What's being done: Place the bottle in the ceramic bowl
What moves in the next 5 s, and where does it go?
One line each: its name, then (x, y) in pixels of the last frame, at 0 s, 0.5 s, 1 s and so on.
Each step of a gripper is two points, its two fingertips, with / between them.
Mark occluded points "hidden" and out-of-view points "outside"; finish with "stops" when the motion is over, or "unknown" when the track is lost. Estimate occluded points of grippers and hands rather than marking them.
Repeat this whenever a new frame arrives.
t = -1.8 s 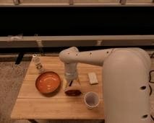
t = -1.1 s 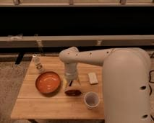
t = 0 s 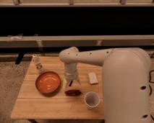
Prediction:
robot's right gripper: (65, 92)/(79, 85) (65, 92)/(79, 85) (65, 92)/(79, 85) (65, 92)/(79, 85) (65, 92)/(79, 85) (65, 92)/(79, 85) (65, 92)/(79, 85) (65, 92)/(79, 85) (65, 92)/(79, 85) (65, 92)/(79, 85) (60, 85)/(74, 78)

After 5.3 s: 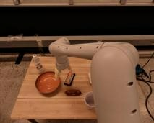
clear plastic bottle with white label: (38, 64) (38, 64) (38, 64) (38, 64) (38, 64) (38, 64) (38, 64) (38, 64) (38, 65) (39, 64) (42, 64)
robot's right gripper: (57, 79)/(70, 72) (54, 72)/(67, 65) (46, 70)/(59, 62) (39, 69)/(52, 60) (34, 68)/(46, 59) (33, 67)/(45, 58) (33, 66)/(45, 58) (31, 67)/(43, 59) (30, 68)/(42, 60) (34, 67)/(41, 62) (39, 64)/(39, 64)

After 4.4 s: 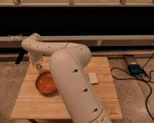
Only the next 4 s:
clear plastic bottle with white label: (38, 65) (41, 64) (44, 63) (47, 64) (49, 70) (50, 77) (49, 81) (49, 81) (48, 81)
robot's right gripper: (33, 67)/(41, 62) (38, 65)/(39, 64) (42, 62)/(42, 62) (46, 63)/(47, 63) (46, 69)/(49, 67) (43, 80)/(54, 72) (42, 83)/(54, 73) (41, 82)/(53, 70) (41, 82)/(53, 70)

